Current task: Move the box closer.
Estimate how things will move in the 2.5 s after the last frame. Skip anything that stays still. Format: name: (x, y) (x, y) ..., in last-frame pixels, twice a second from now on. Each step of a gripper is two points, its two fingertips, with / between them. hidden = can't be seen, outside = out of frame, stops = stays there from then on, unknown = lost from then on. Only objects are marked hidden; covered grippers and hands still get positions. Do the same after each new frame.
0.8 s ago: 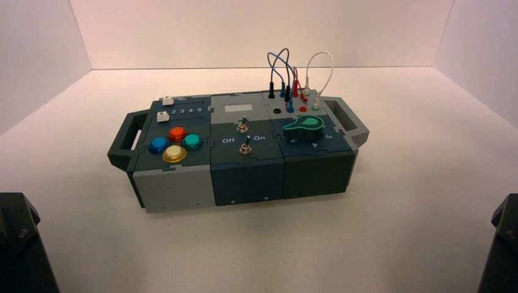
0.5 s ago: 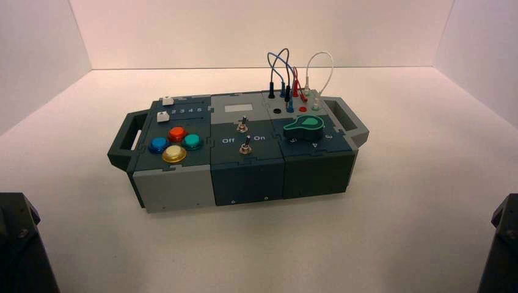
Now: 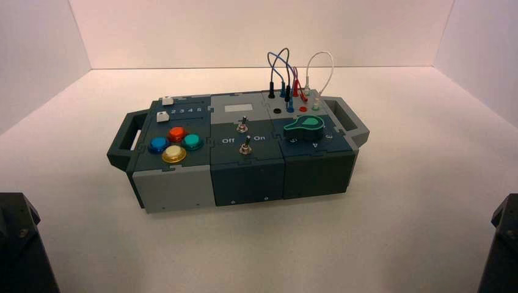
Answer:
control box with buttons and wires: (240, 147) (240, 147) (240, 147) (241, 149) (246, 166) (253, 186)
robot's left gripper: outside outside (178, 57)/(178, 57) (201, 94)/(201, 94) (201, 108)/(202, 108) (200, 124)/(201, 124)
robot's right gripper: outside outside (285, 32)/(285, 32) (280, 92)/(281, 92) (289, 104)/(290, 104) (315, 125)/(316, 125)

